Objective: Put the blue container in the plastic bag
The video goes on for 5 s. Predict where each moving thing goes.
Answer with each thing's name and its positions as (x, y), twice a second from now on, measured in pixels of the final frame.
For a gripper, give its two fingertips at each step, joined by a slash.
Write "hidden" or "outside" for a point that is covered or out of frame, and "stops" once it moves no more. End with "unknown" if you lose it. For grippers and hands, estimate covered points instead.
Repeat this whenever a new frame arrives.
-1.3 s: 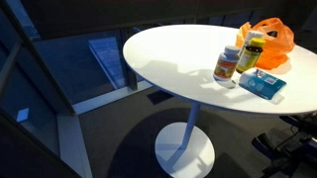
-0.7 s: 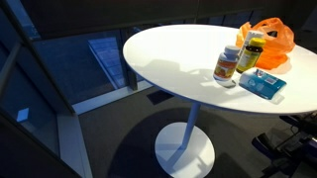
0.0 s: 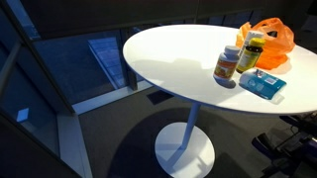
blue container: (263, 84) (263, 84) (263, 84) (262, 84) (262, 84) (262, 84) (265, 72) (274, 43) (283, 14) (292, 2) (296, 11)
gripper: outside/(314, 16) outside/(308, 43) outside/(307, 48) (299, 52)/(282, 60) (278, 69)/(263, 80) (270, 77)/(256, 88) (266, 76)/(255, 84) (282, 48)/(269, 54) (291, 13)/(275, 15) outside/(281, 2) (308, 11)/(288, 14)

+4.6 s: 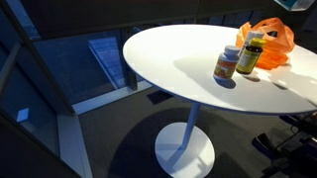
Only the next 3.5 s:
blue container: (294, 0) (296, 14) (292, 36) (278, 39) (266, 36) hidden hidden hidden
orange plastic bag: (266, 44) (266, 44) (265, 44) (266, 46) (262, 44) (260, 43) stops
gripper: (302, 0)/(283, 2) (307, 16)/(287, 18) (298, 37)/(279, 40) (281, 45)/(263, 49) (267, 37)/(250, 40) (270, 31)/(246, 36) (293, 15)/(265, 23) outside

